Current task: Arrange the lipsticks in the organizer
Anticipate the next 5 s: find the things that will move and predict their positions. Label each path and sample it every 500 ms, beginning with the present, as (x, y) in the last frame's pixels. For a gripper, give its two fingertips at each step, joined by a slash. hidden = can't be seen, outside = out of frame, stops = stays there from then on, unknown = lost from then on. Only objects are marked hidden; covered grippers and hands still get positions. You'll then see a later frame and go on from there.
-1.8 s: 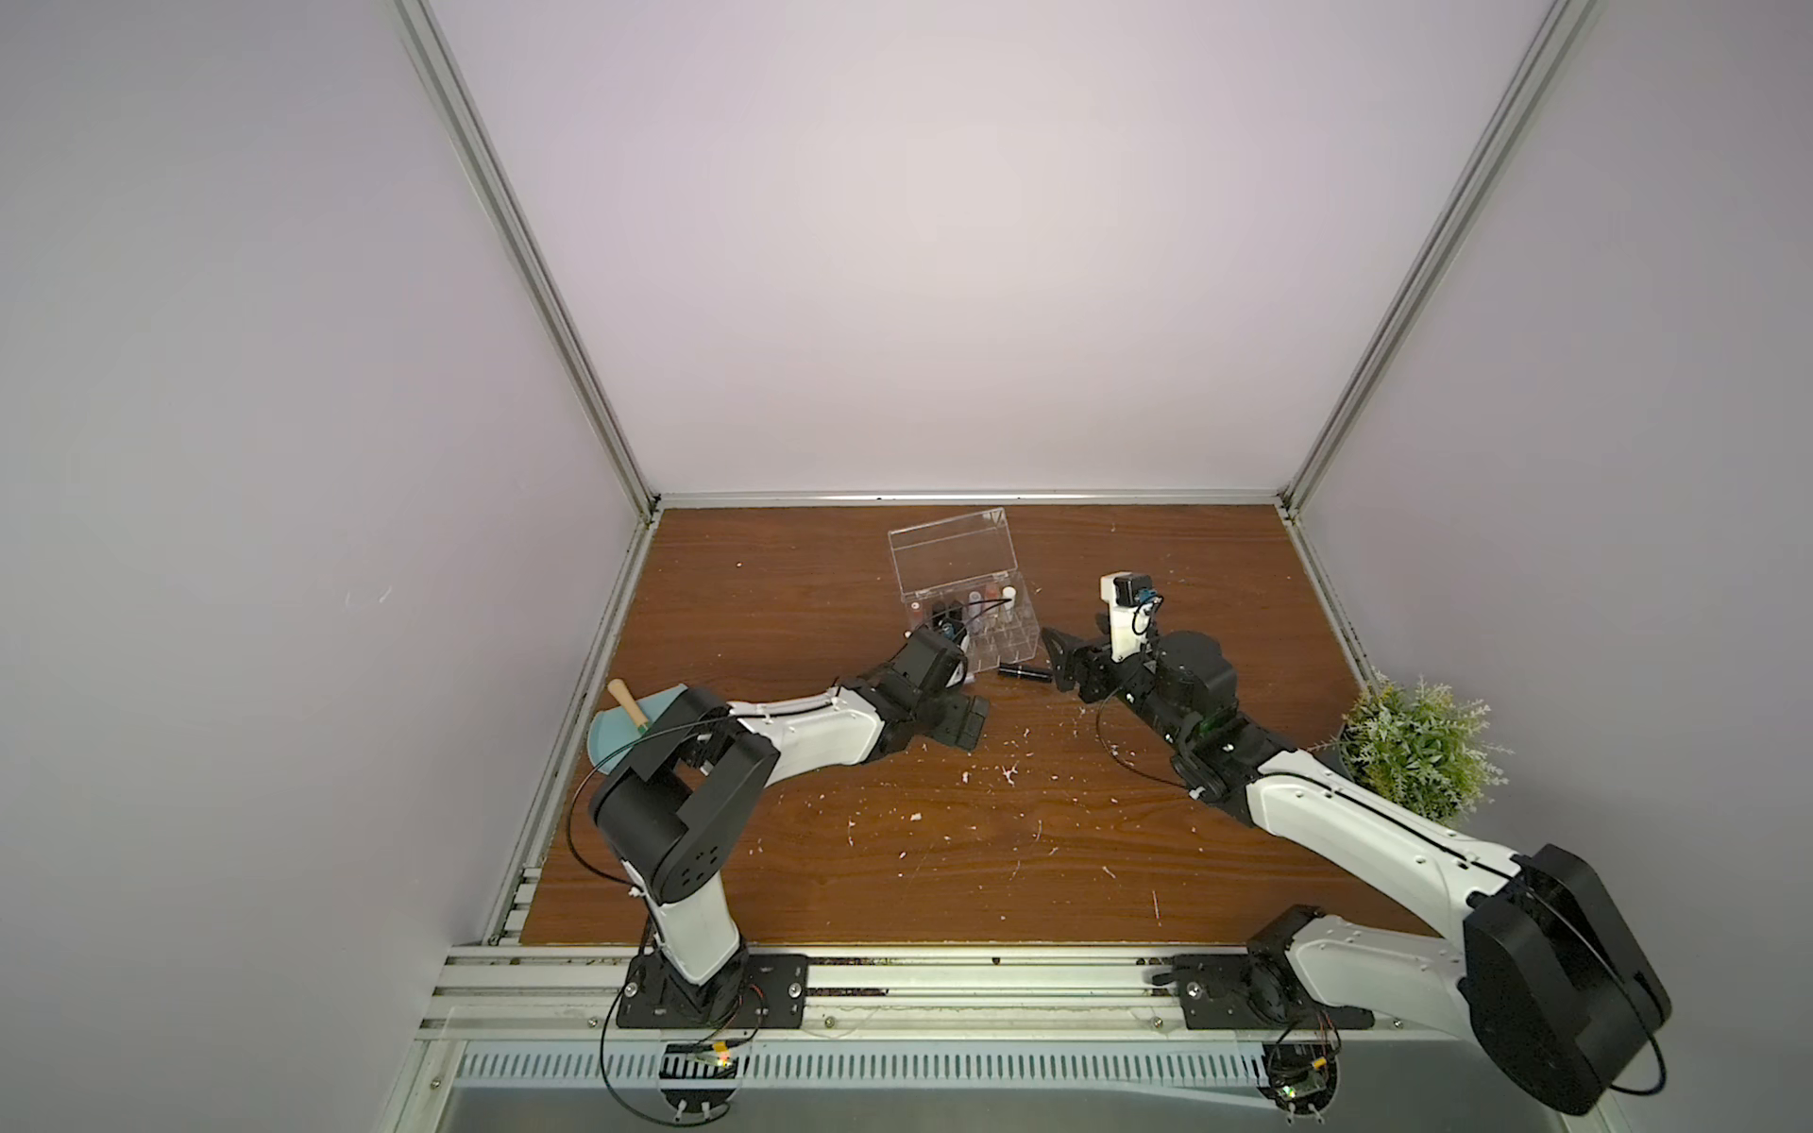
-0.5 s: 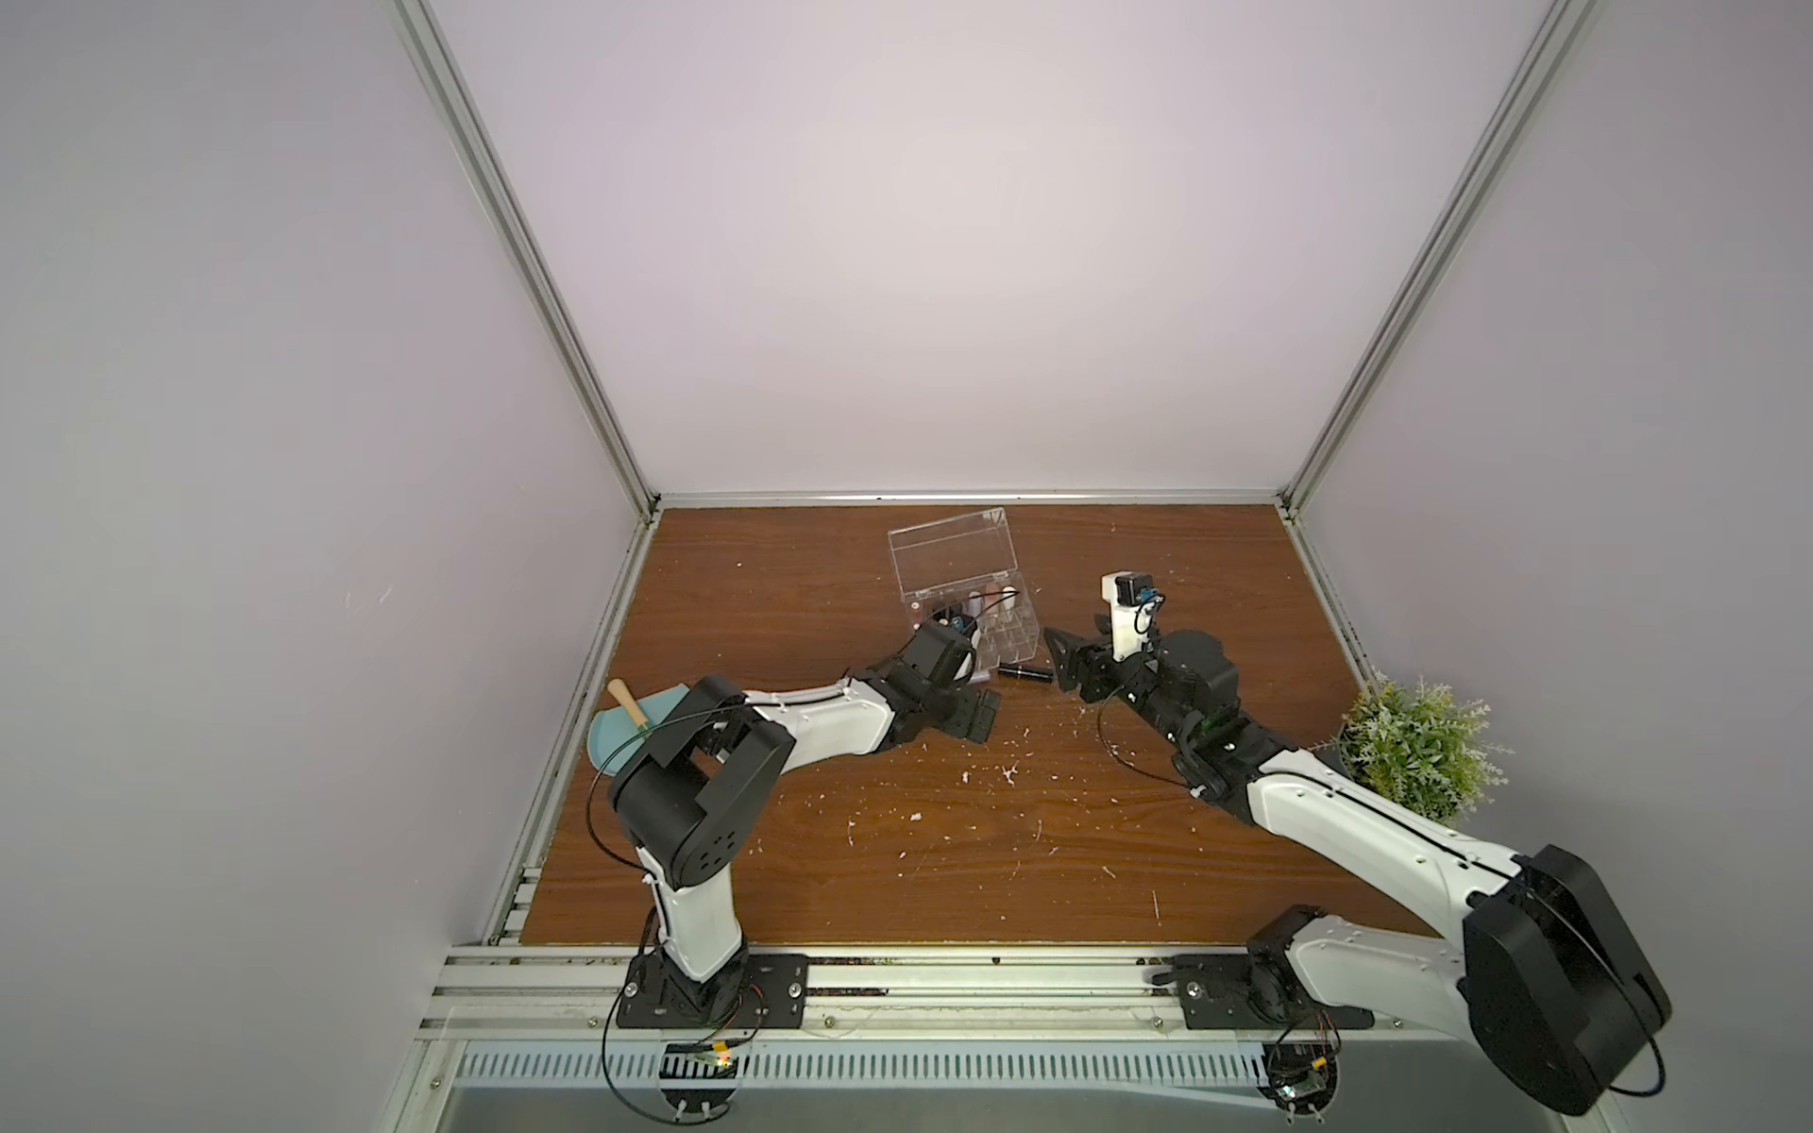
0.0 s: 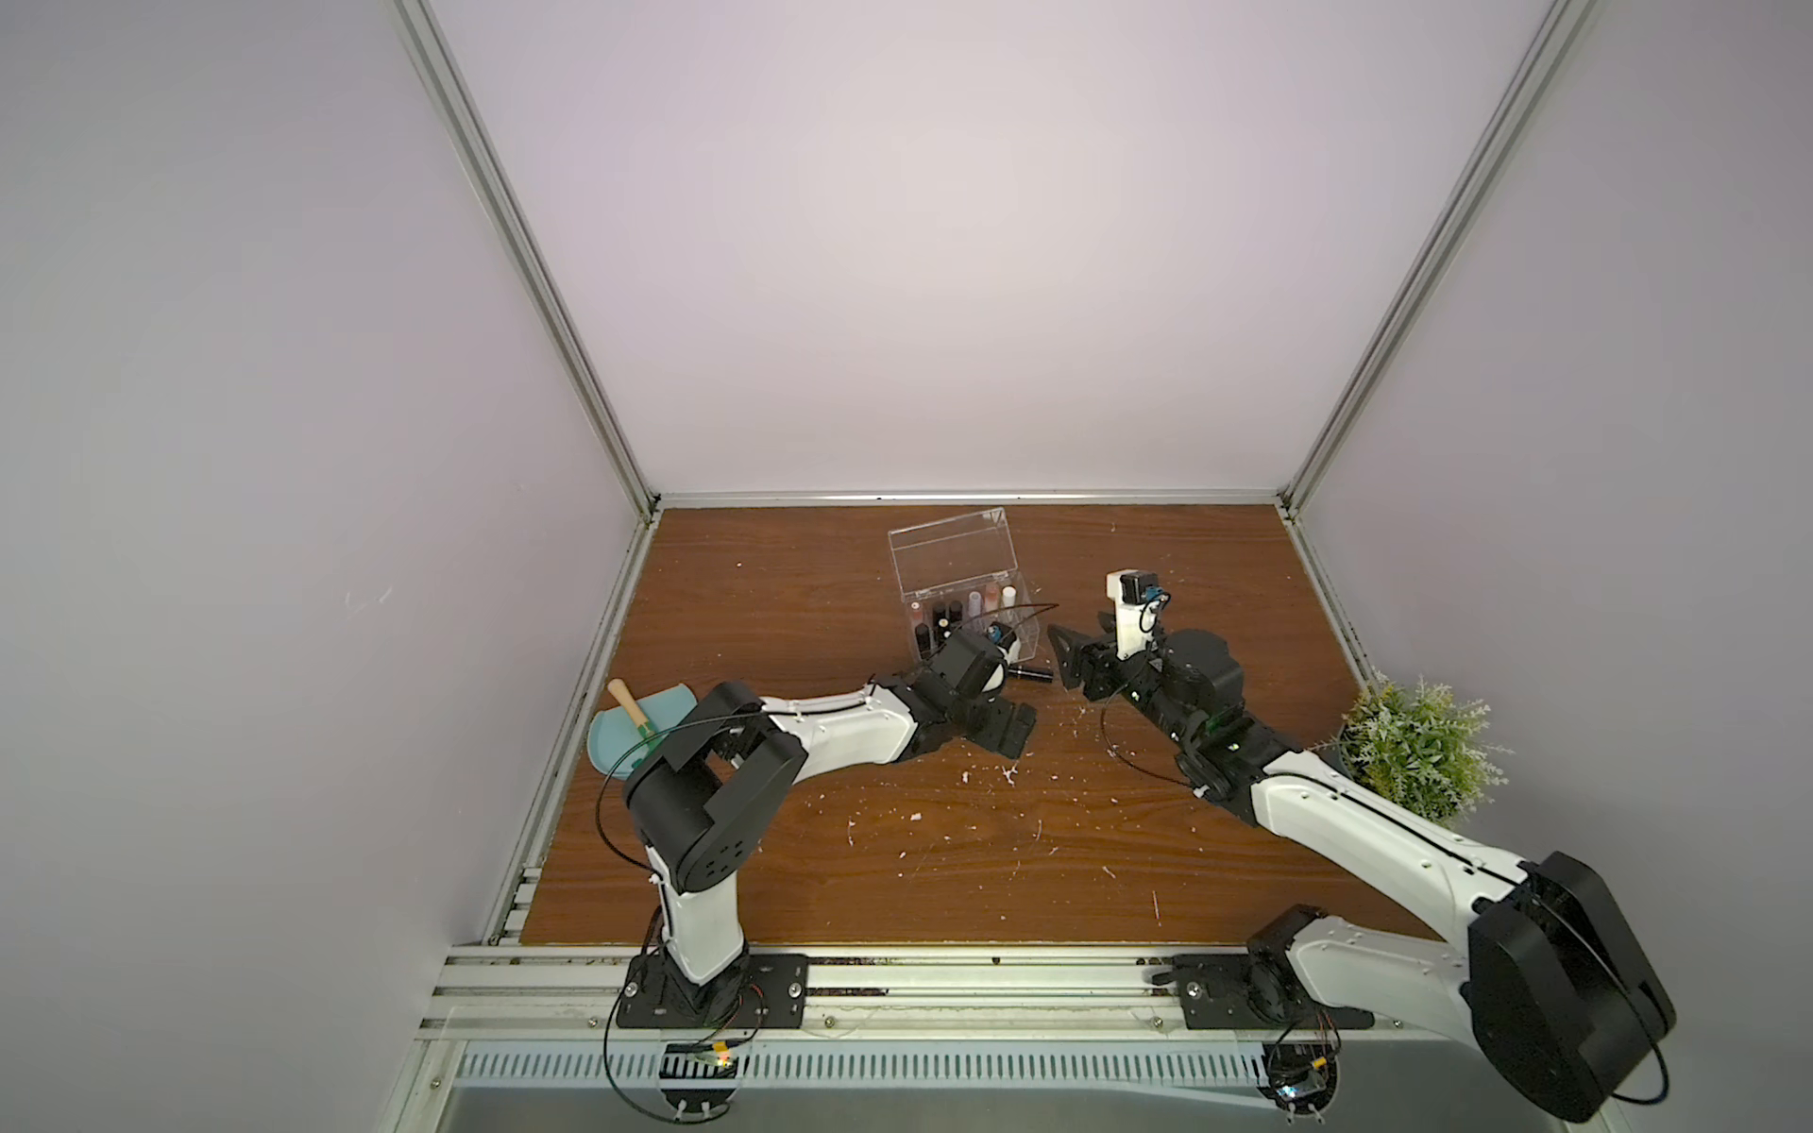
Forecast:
black lipstick: (1025, 671) (1025, 671) (1025, 671) (1025, 671) (1023, 674) (1023, 674) (1023, 677) (1015, 677) (1007, 678) (992, 687) (980, 694)
robot's left gripper: (975, 696)/(1033, 724) (927, 675)/(991, 697) (908, 681)/(972, 698) (909, 683)/(972, 701) (908, 682)/(970, 699) (908, 682)/(970, 699) (912, 683)/(972, 701) (924, 677)/(981, 695) (935, 665)/(966, 679) (953, 667)/(972, 682) (958, 671)/(969, 680)
robot's right gripper: (1050, 630)/(1097, 615) (1074, 636)/(1122, 626) (1042, 660)/(1083, 647) (1024, 662)/(1062, 646) (1014, 672)/(1042, 657) (1017, 680)/(1036, 670) (1021, 687)/(1033, 681) (1028, 711)/(1037, 706) (1018, 696)/(1023, 689) (1002, 706)/(1003, 697) (995, 715)/(996, 707)

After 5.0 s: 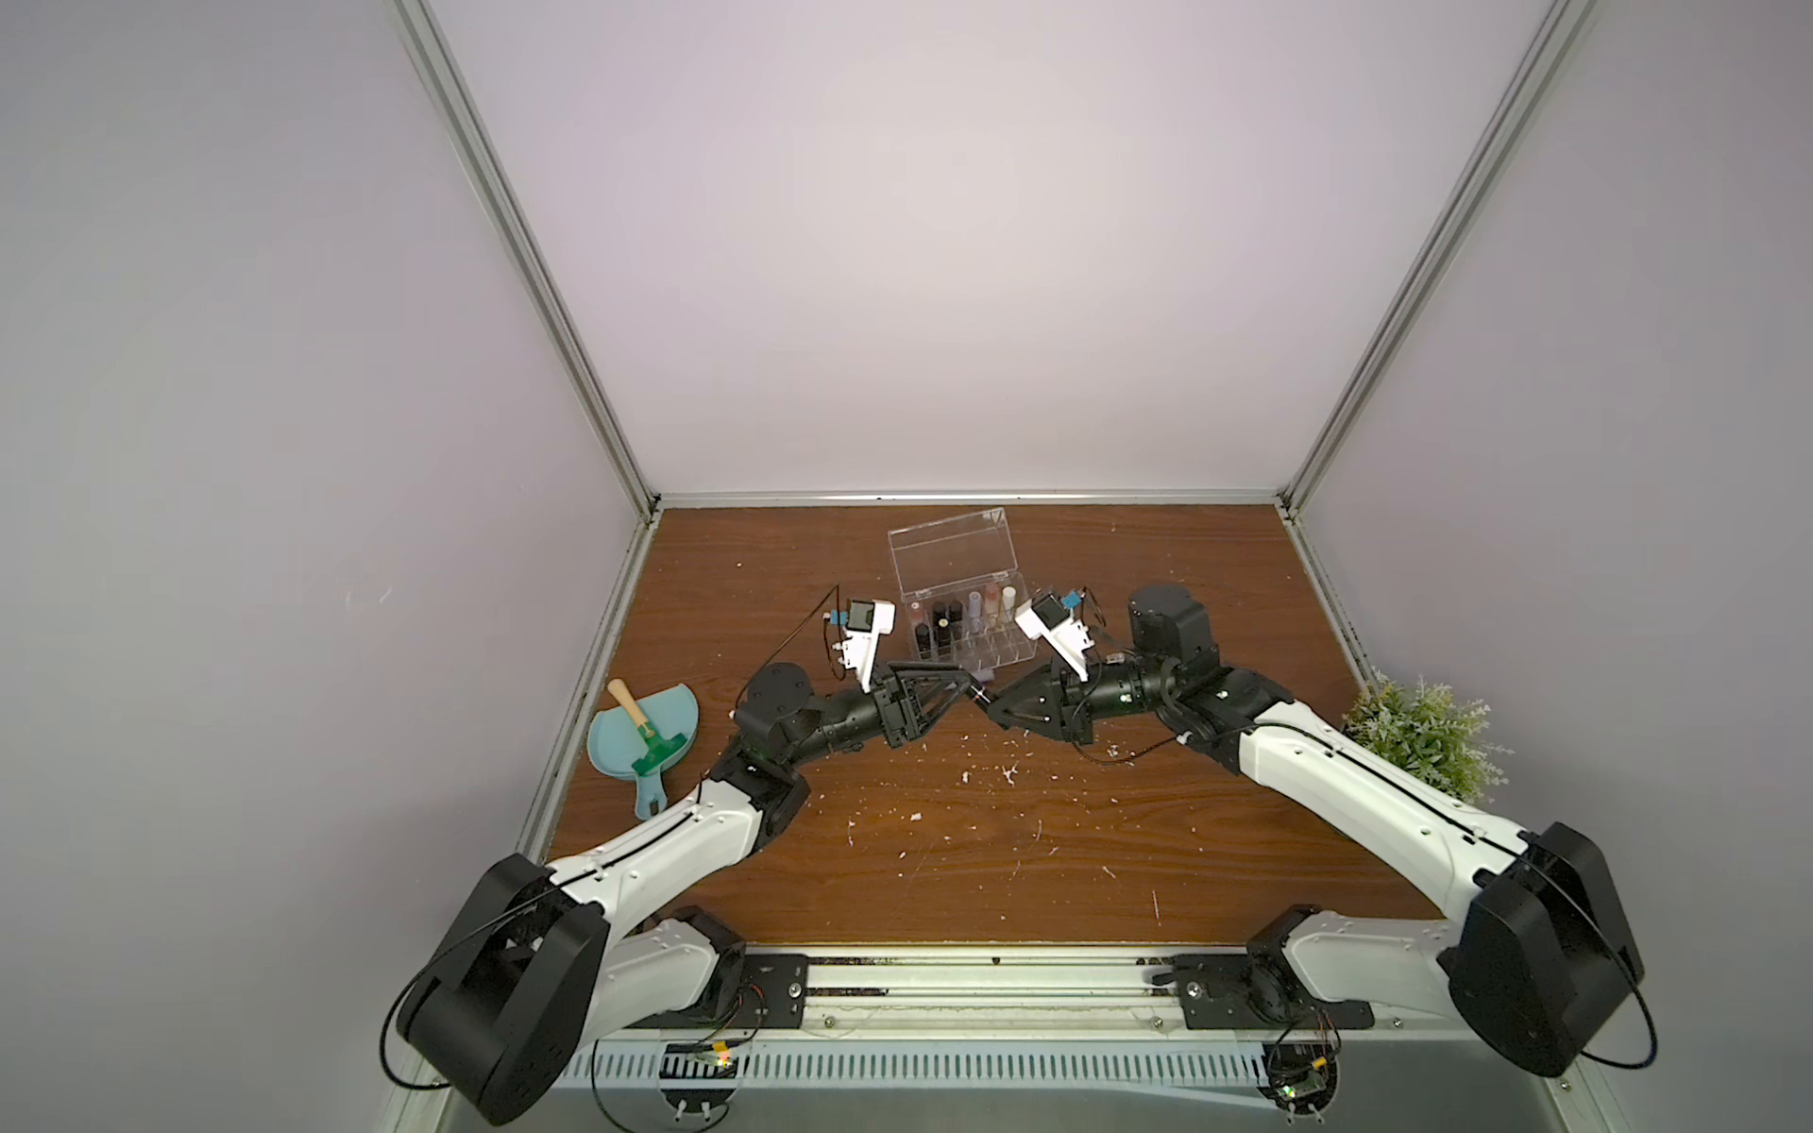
robot's left gripper: (958, 671)/(969, 680) (962, 669)/(970, 677) (962, 671)/(973, 683) (963, 672)/(974, 685) (967, 676)/(971, 681) (973, 666)/(978, 669) (983, 599)/(993, 604) (965, 602)/(977, 608) stops
robot's right gripper: (995, 715)/(995, 707) (992, 717)/(993, 709) (992, 715)/(993, 707) (992, 716)/(993, 708) (992, 717)/(993, 709) (992, 719)/(999, 689) (1051, 670)/(1077, 642) (1092, 654)/(1126, 639) stops

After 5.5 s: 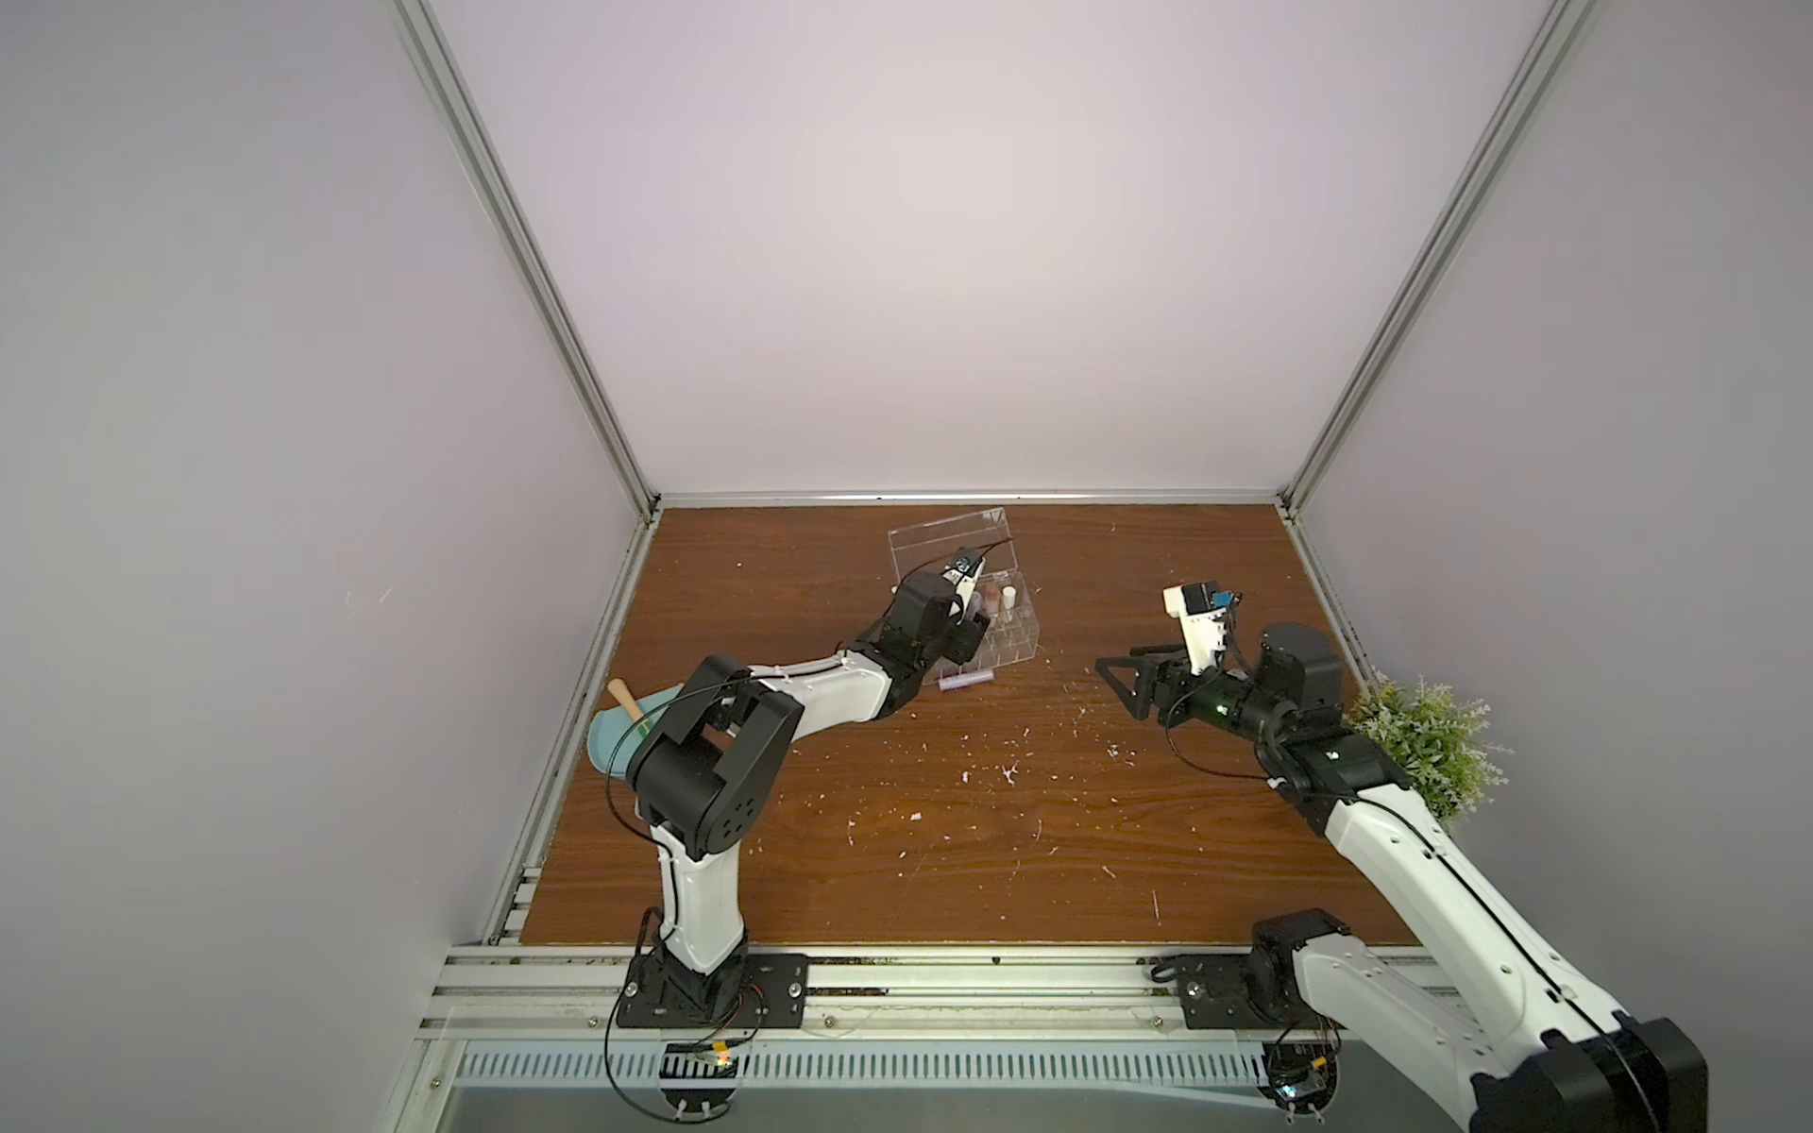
robot's left gripper: (946, 591)/(985, 613) (938, 595)/(979, 617) (934, 611)/(979, 630) (932, 706)/(974, 717) (915, 711)/(948, 714) (888, 693)/(926, 700) (885, 696)/(926, 701) (877, 696)/(923, 703) stops
robot's right gripper: (1099, 668)/(1129, 654) (1093, 674)/(1119, 659) (1054, 697)/(1083, 683) (1003, 686)/(1030, 674) (978, 683)/(1006, 675) (964, 673)/(995, 665) (952, 676)/(980, 668) (955, 698)/(982, 688) (958, 719)/(986, 706) (952, 692)/(986, 671) (946, 716)/(970, 695)

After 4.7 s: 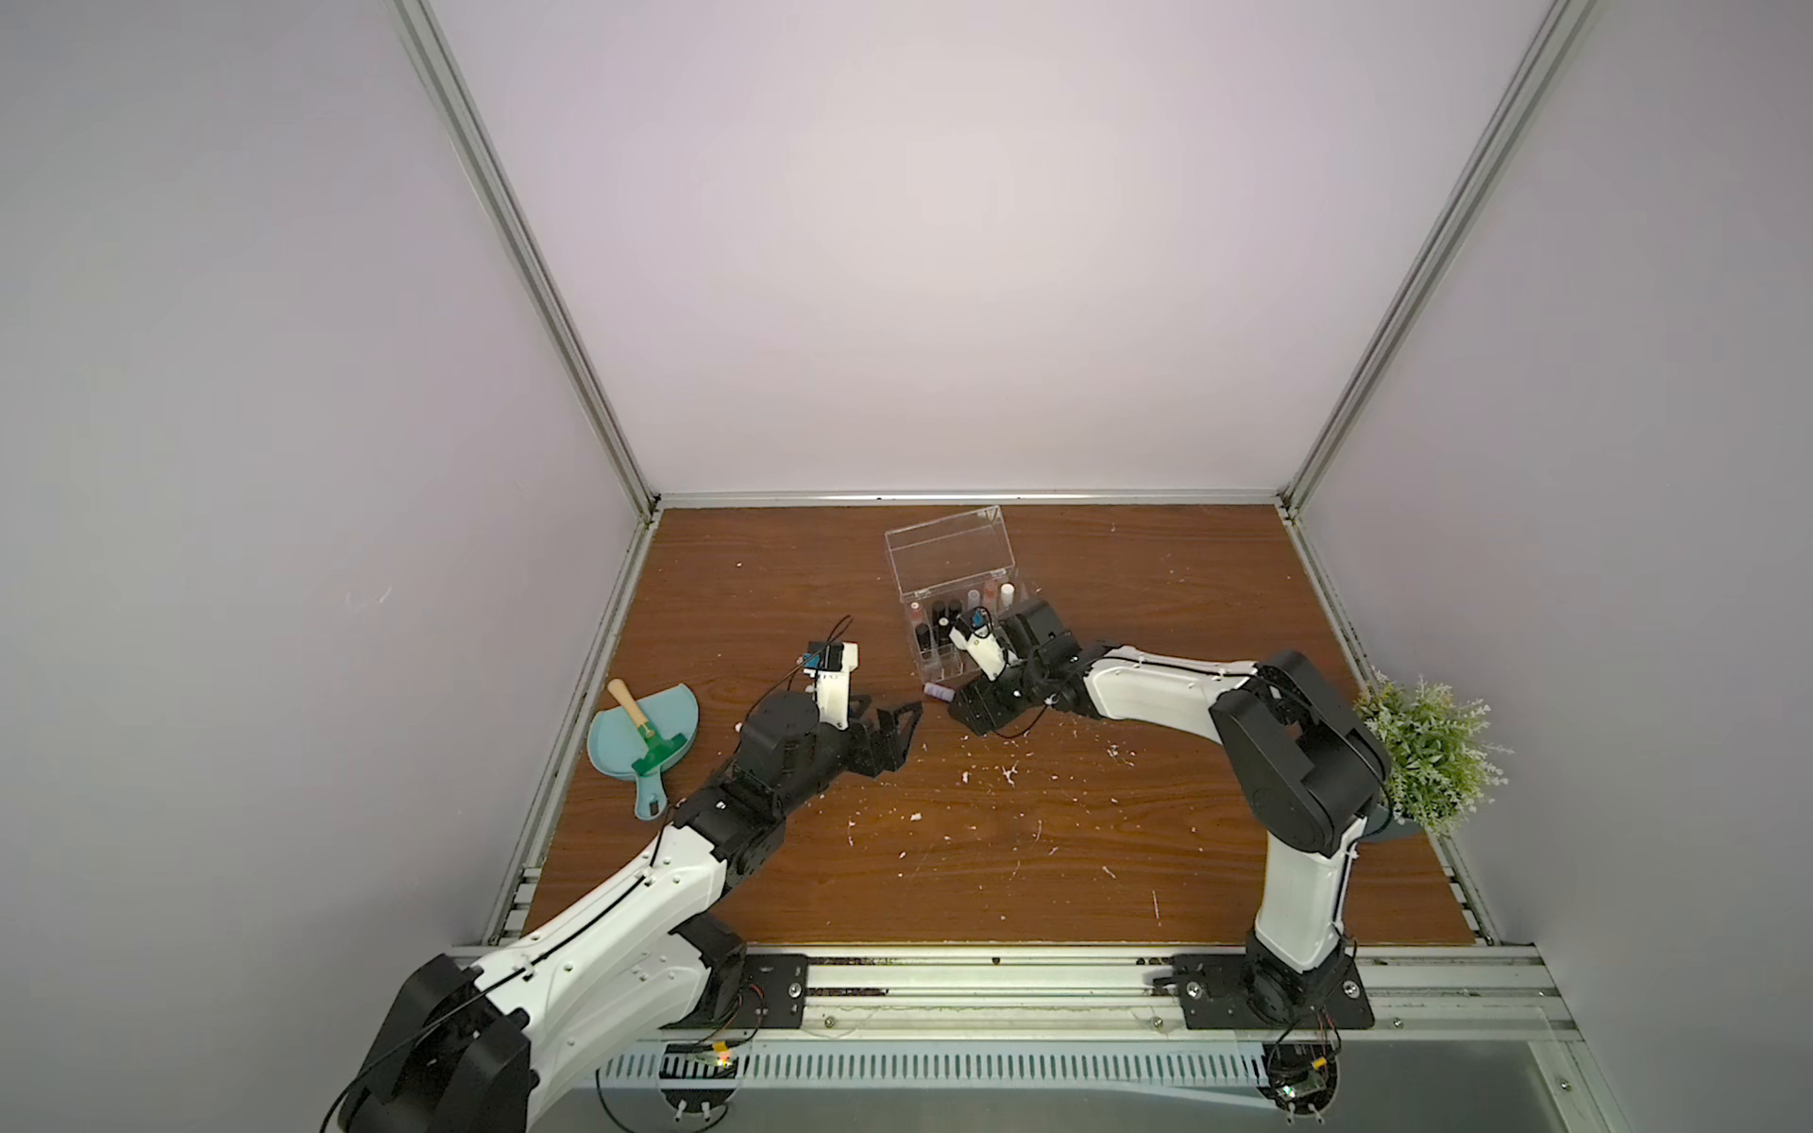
robot's left gripper: (869, 697)/(918, 706) (868, 696)/(917, 705) (868, 697)/(917, 706) (876, 689)/(918, 698) (893, 681)/(927, 690) (847, 661)/(886, 668) (834, 665)/(875, 668) (835, 665)/(876, 669) (836, 666)/(877, 670) (836, 665)/(876, 670) (856, 674)/(905, 681)
robot's right gripper: (950, 707)/(982, 685) (944, 714)/(965, 695) (941, 720)/(962, 700) (948, 721)/(958, 710) (954, 706)/(974, 686) (930, 741)/(950, 720) (934, 725)/(947, 712) (928, 728)/(950, 707) (923, 718)/(940, 702) (932, 716)/(939, 709) (963, 692)/(971, 685)

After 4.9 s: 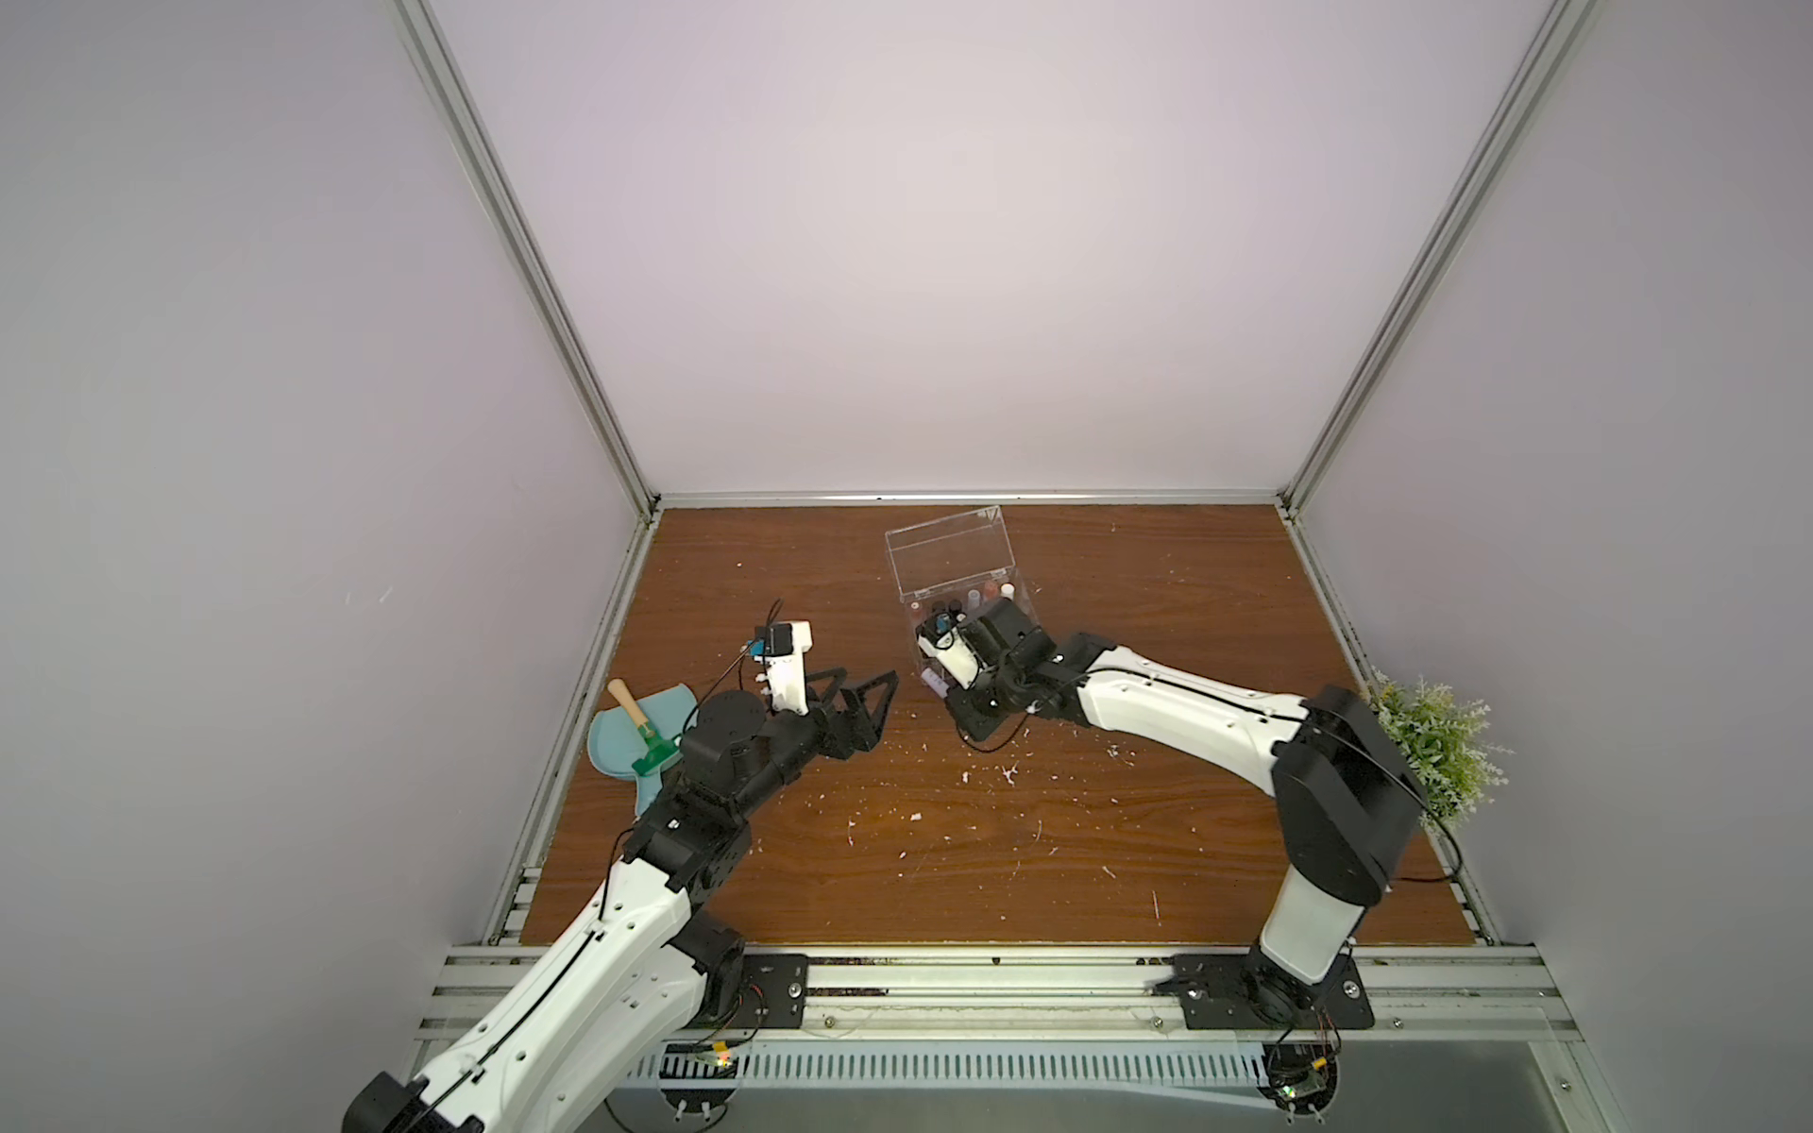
lilac lipstick: (938, 685) (943, 678) (943, 674) (941, 676) (938, 679) (935, 680) (956, 663) (976, 634) hidden hidden hidden
robot's left gripper: (845, 671)/(895, 676) (903, 667)/(936, 679) (920, 667)/(939, 678) (923, 668)/(936, 676) (926, 668)/(939, 677) (929, 670)/(936, 674) (939, 660)/(944, 662) (971, 587)/(980, 590) (990, 586)/(1001, 591) stops
robot's right gripper: (952, 703)/(959, 696) (973, 686)/(979, 678) (958, 703)/(963, 695) (956, 707)/(960, 698) (953, 711)/(957, 702) (952, 712)/(955, 704) (953, 732)/(974, 690) (1059, 668)/(1101, 638) (1089, 652)/(1131, 629) stops

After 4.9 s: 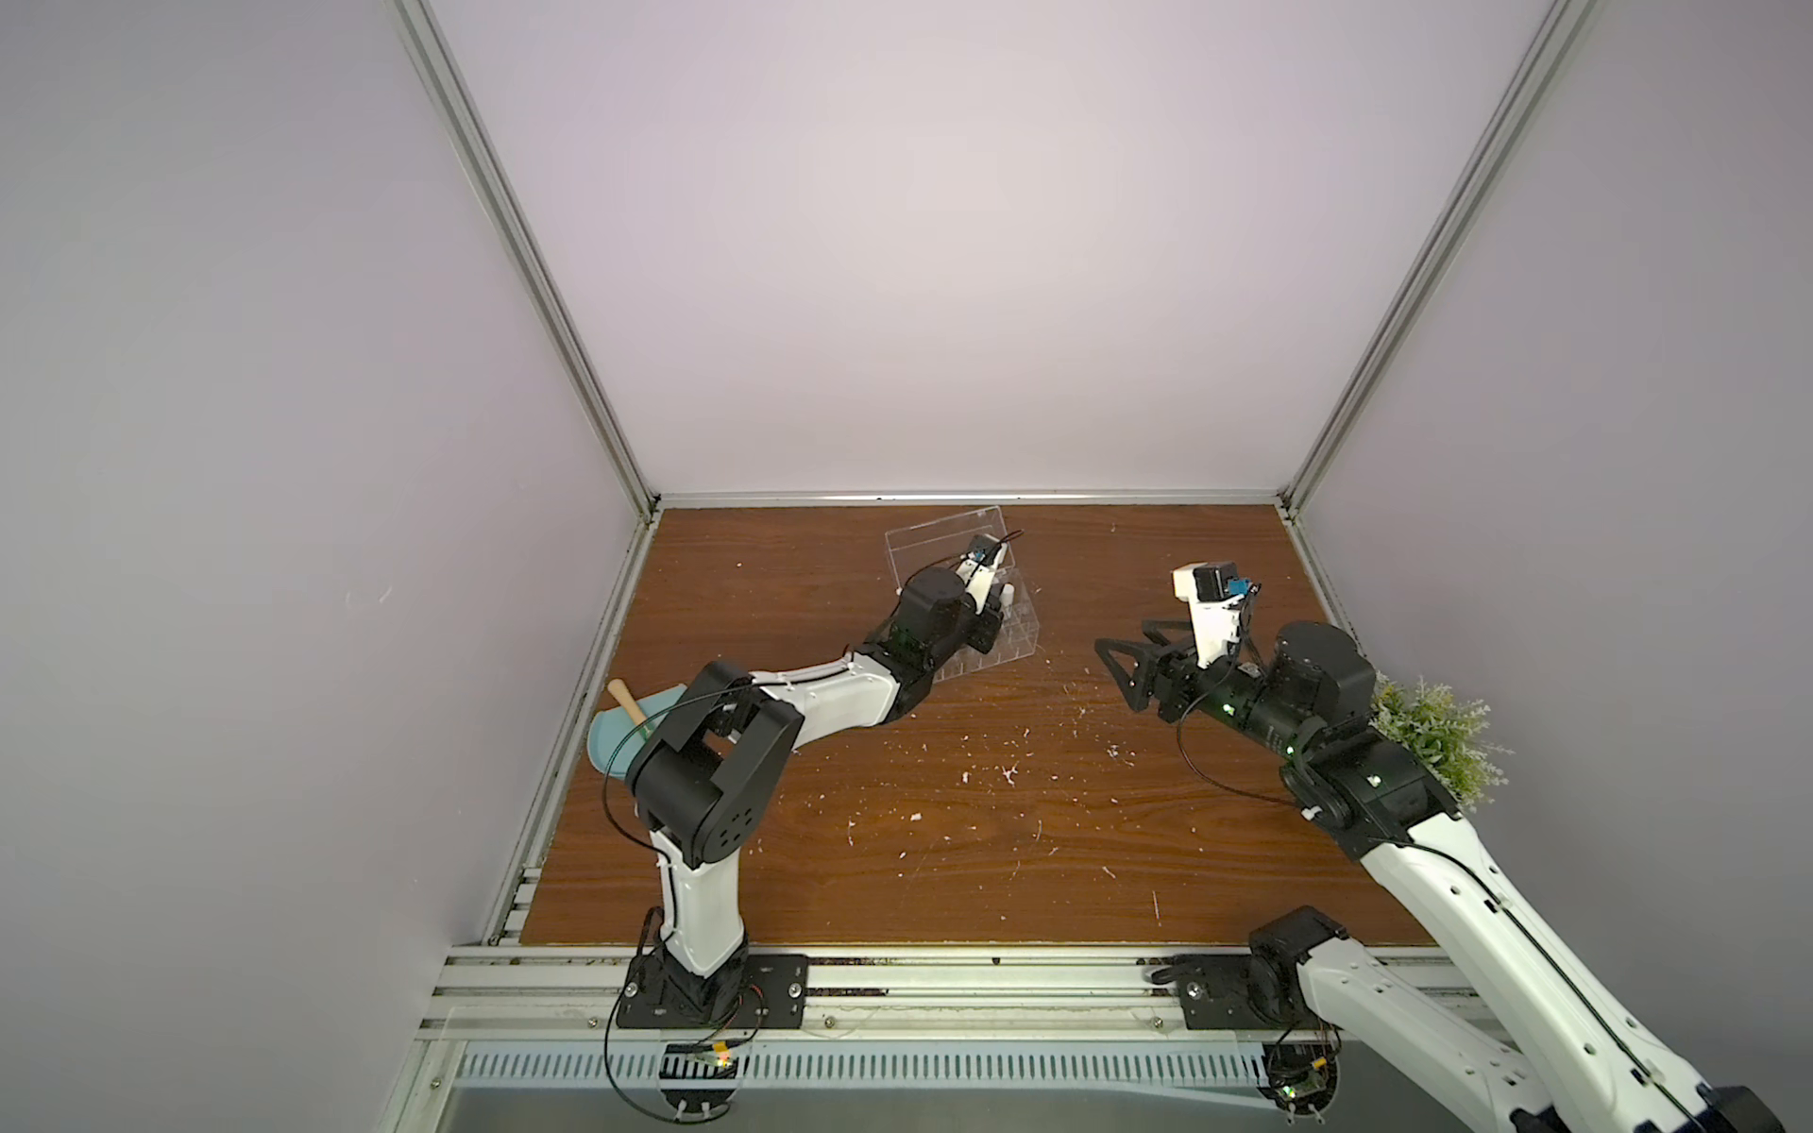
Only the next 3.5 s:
robot's left gripper: (992, 580)/(1003, 587) (979, 597)/(991, 603) (953, 599)/(998, 620) (925, 572)/(979, 593) (787, 637)/(861, 639) (684, 687)/(760, 673) (702, 668)/(774, 662) (704, 658)/(776, 654)
robot's right gripper: (1100, 652)/(1141, 630) (1106, 652)/(1147, 631) (1108, 653)/(1149, 633) (1090, 648)/(1135, 630) (1122, 655)/(1186, 645) (1157, 673)/(1224, 668) stops

